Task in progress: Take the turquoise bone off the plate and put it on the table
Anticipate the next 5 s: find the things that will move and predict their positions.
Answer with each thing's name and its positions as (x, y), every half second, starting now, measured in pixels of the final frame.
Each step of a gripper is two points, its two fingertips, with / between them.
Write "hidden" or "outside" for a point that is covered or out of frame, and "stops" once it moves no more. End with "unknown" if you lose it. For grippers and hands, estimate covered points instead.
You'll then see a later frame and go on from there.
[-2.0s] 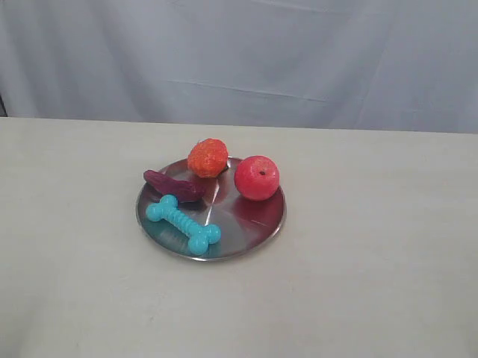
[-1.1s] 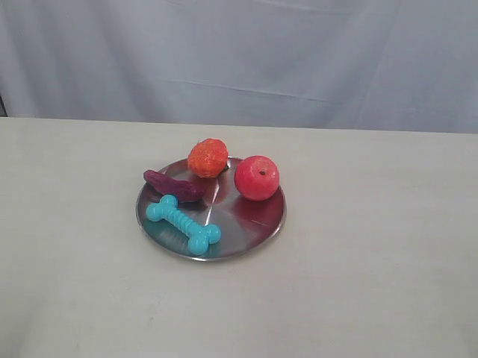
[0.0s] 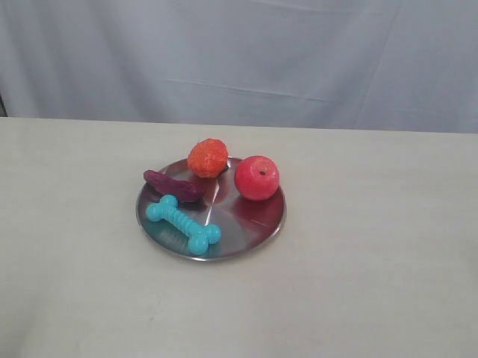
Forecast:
robot's right gripper: outside outside (448, 199)/(448, 199) (306, 156)/(306, 156) (197, 176)/(197, 176) (190, 201)/(190, 201) (173, 208)/(203, 190) (163, 196)/(194, 179) (167, 223)/(195, 206) (168, 233)/(196, 215) (174, 229)/(189, 219)

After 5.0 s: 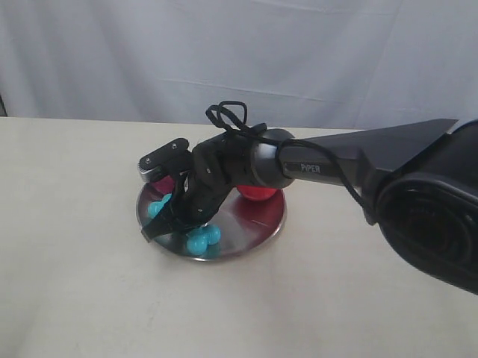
turquoise toy bone: (183, 222) (182, 213) (188, 176) (246, 133) (321, 143) (330, 184) (321, 202) (323, 208) (322, 211) stops
robot's right gripper: (174, 229)/(189, 219) (172, 224)/(188, 214) (171, 184)/(189, 176) (238, 128)/(259, 124) (335, 149)/(356, 148) (318, 187)/(336, 188) (312, 201)/(329, 202) (314, 207)/(331, 208) (310, 207)/(335, 208) (311, 198)/(337, 199) (348, 149)/(380, 150)

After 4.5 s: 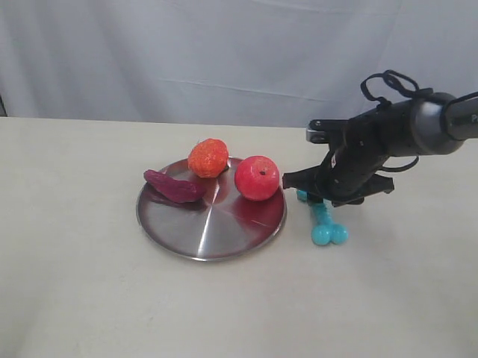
robot's right gripper: (311, 200)/(336, 201) (343, 152)/(374, 153) (436, 150)/(460, 152) (472, 180)/(472, 180) outside outside outside outside outside stops

